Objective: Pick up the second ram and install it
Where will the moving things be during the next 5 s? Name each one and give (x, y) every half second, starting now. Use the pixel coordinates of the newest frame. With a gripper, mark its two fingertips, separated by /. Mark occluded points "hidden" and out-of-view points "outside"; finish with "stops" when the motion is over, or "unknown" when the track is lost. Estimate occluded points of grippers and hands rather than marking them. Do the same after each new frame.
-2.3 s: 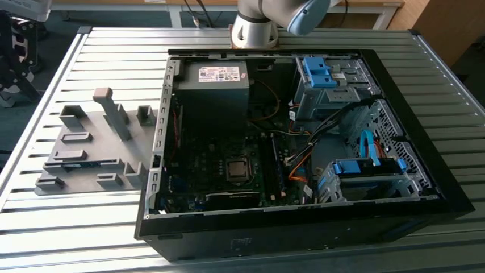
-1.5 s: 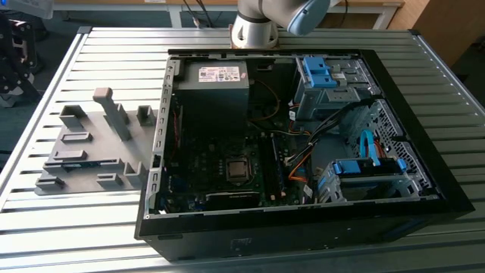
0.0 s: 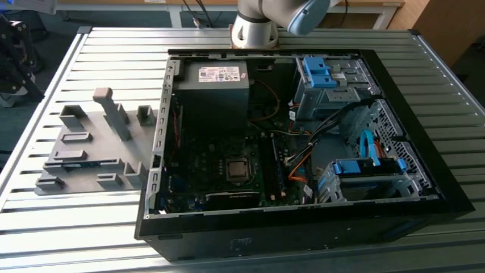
gripper: (39, 101)/(39, 101) (41, 98)/(38, 105) (41, 99)/(38, 106) (42, 98)/(38, 109) (44, 101)/(39, 112) (45, 104)/(41, 114) (48, 107)/(43, 117) (50, 110)/(46, 120) (53, 114)/(49, 124) (55, 118)/(51, 128) (55, 123)/(51, 133)

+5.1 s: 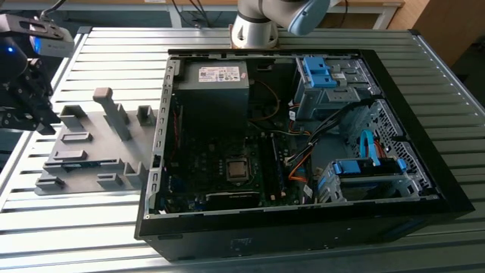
gripper: (56, 124)/(51, 134) (57, 127)/(53, 137) (59, 130)/(55, 141) (62, 132)/(56, 145) (64, 134)/(59, 148) (67, 137)/(61, 150) (69, 140)/(64, 153) (71, 143)/(66, 156) (73, 144)/(68, 157) (74, 146)/(69, 159) (75, 148)/(71, 161)

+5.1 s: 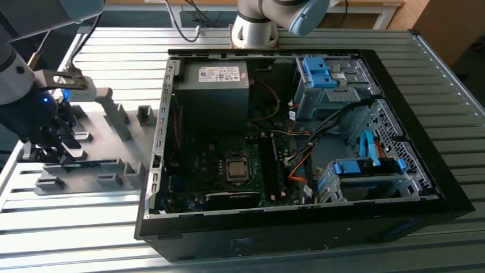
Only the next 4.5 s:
gripper: (76, 148)/(71, 161) (77, 150)/(72, 163) (78, 152)/(74, 164) (79, 153)/(75, 166) (80, 154)/(76, 167) (81, 155)/(76, 168) stops

